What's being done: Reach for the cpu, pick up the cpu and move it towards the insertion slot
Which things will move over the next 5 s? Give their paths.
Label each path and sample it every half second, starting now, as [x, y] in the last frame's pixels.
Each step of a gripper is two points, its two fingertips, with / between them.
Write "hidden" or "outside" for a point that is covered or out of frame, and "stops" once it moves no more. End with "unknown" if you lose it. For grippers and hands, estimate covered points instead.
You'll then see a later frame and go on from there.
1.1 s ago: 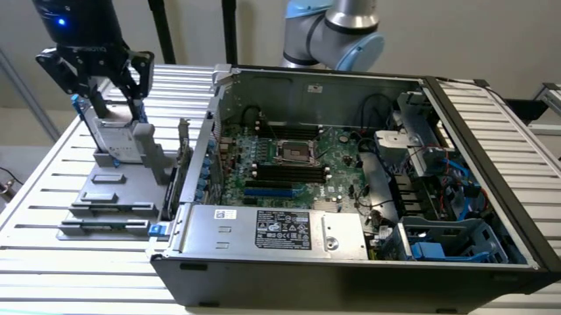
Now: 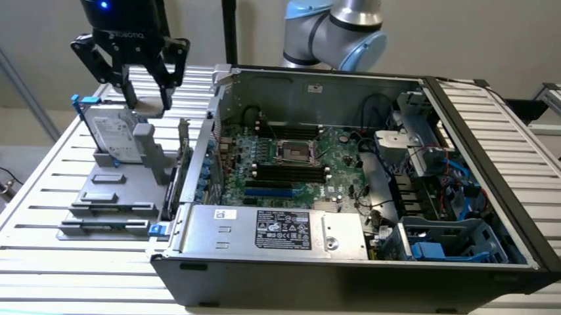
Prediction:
square silver CPU: [149, 108] [164, 106] [180, 104] [195, 102] [211, 100] [227, 100] [242, 100] [255, 98] [266, 95] [274, 92] [280, 88]
gripper: [167, 109]/[136, 108] [182, 107]/[151, 106] [197, 104]/[166, 104] [213, 103]/[182, 102] [229, 103]/[198, 102] [244, 103]/[214, 102] [260, 104]/[229, 103] [274, 102]/[244, 101] [284, 99]/[255, 98] [292, 95]/[263, 94] [297, 92]/[269, 90]

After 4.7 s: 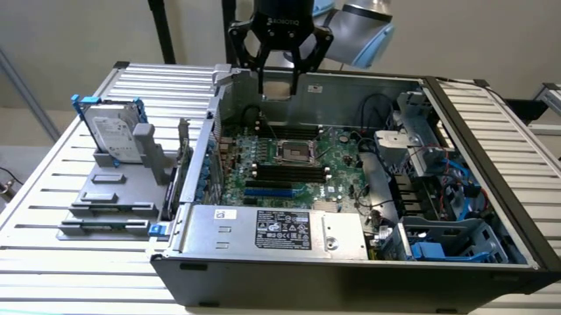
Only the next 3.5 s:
square silver CPU: [277, 90] [282, 87] [288, 85] [293, 84] [298, 84] [300, 85] stops
gripper: [294, 94]/[265, 93] [299, 90]/[271, 89] [304, 87]/[277, 86] [310, 86]/[283, 85] [314, 87]/[288, 85] [316, 87]/[290, 85] stops

